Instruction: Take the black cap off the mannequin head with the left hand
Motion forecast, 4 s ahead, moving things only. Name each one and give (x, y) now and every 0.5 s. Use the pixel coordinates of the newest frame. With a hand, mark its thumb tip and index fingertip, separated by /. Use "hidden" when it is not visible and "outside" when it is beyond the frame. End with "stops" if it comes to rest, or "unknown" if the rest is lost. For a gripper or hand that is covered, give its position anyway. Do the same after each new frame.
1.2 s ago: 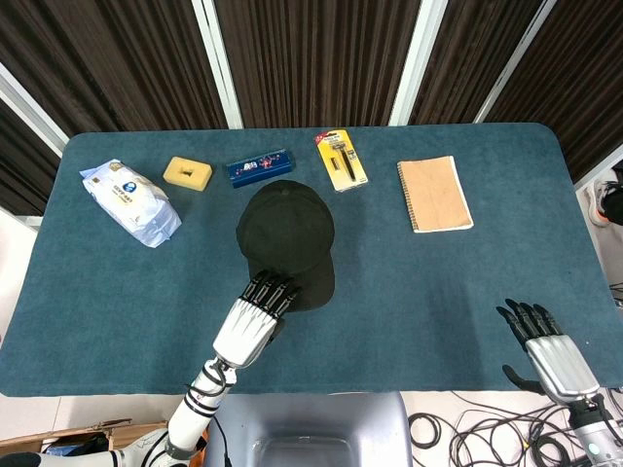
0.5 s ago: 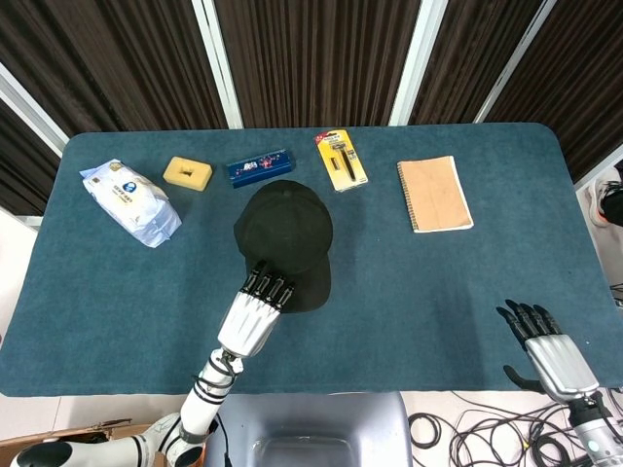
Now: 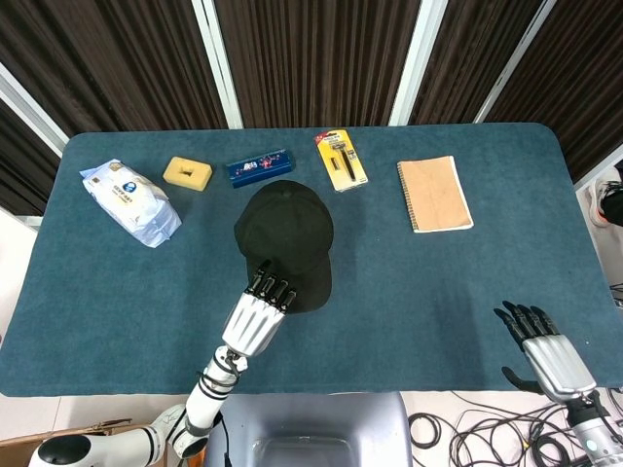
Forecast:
black baseball cap: (284, 245) (287, 242) (289, 241) (287, 231) (265, 199) (219, 206) (163, 243) (169, 278) (170, 295)
left robot hand: (283, 291)/(296, 290) (284, 289)/(297, 289) (283, 288)/(295, 290) (274, 274)/(287, 276) (244, 245)/(257, 244) (201, 251)/(213, 249) (156, 283)/(165, 281) (171, 312)/(180, 299) (167, 365)/(181, 321)

